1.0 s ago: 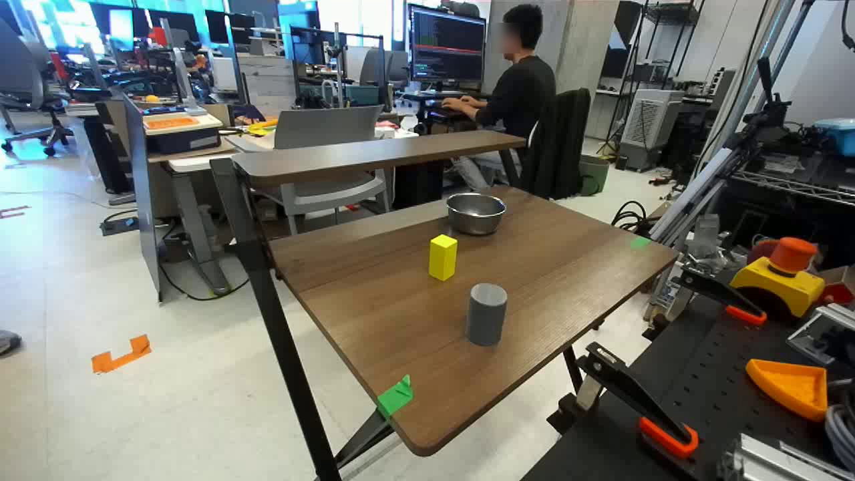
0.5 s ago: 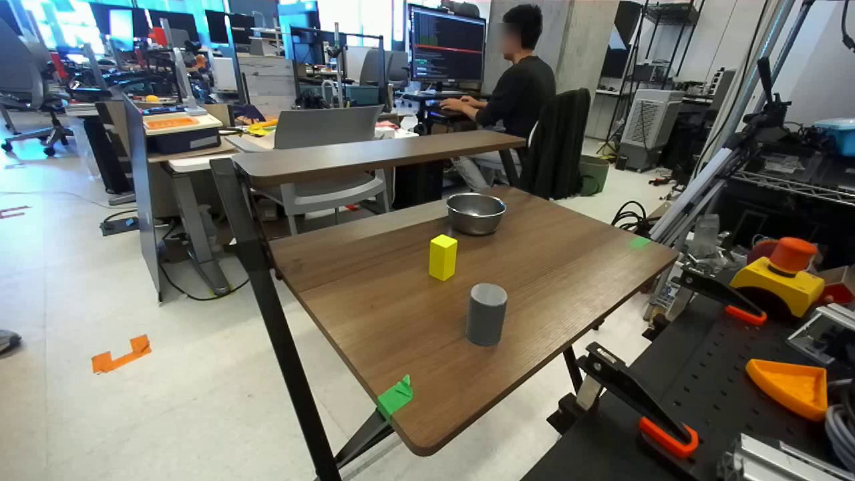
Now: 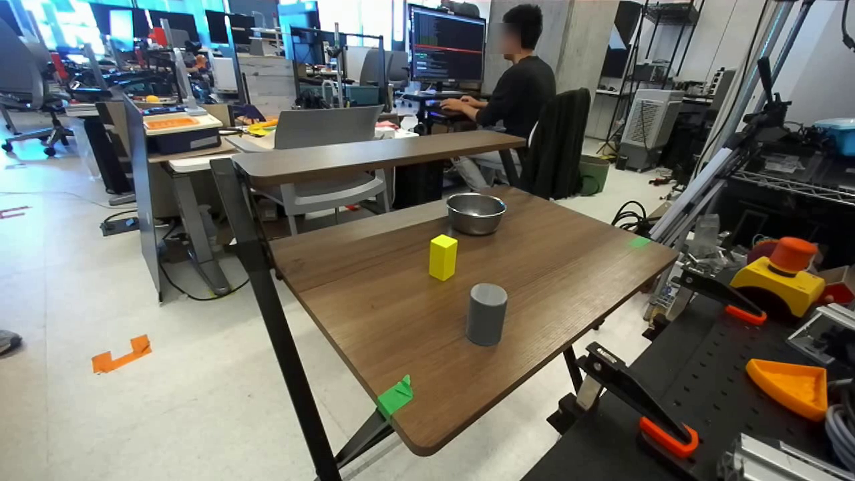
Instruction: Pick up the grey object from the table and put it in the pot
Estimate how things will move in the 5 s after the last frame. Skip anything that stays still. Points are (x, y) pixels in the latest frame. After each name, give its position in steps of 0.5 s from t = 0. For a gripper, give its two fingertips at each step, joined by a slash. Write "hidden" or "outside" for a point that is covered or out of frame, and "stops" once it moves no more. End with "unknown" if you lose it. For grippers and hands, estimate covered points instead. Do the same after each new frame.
grey cylinder: (486, 314) (486, 314) (486, 314) (486, 314) (486, 314) (483, 313) (478, 269) (487, 182) (502, 152) (493, 166) (479, 193)
gripper: outside (672, 122)/(636, 136) (600, 213)/(559, 244) (537, 252)/(493, 282) (507, 280)/(462, 312) (490, 299)/(463, 318) (481, 266)/(460, 277) (500, 158)/(478, 160) (512, 142)/(492, 143) (504, 158)/(485, 160) (487, 183)/(469, 185)

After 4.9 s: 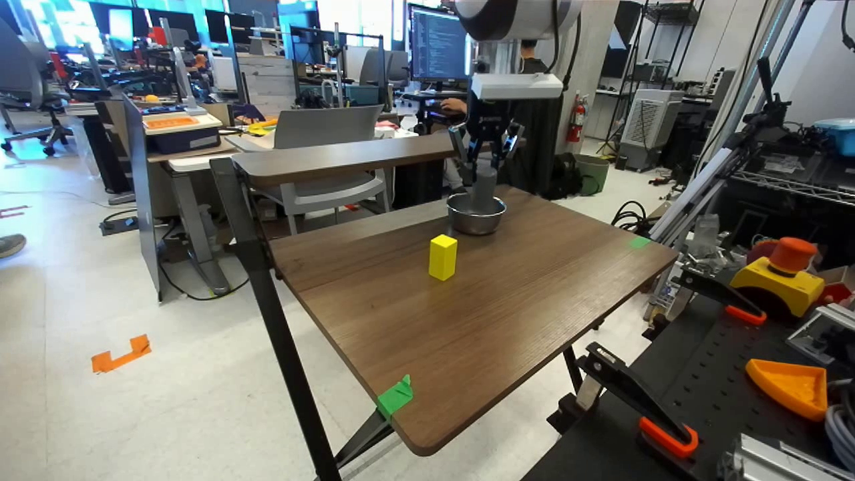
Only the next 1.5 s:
grey cylinder: (482, 188) (471, 205) (464, 208) (457, 211)
gripper: (493, 178)/(475, 180) (478, 194)/(459, 196) (475, 201)/(442, 204) (470, 161)/(426, 159)

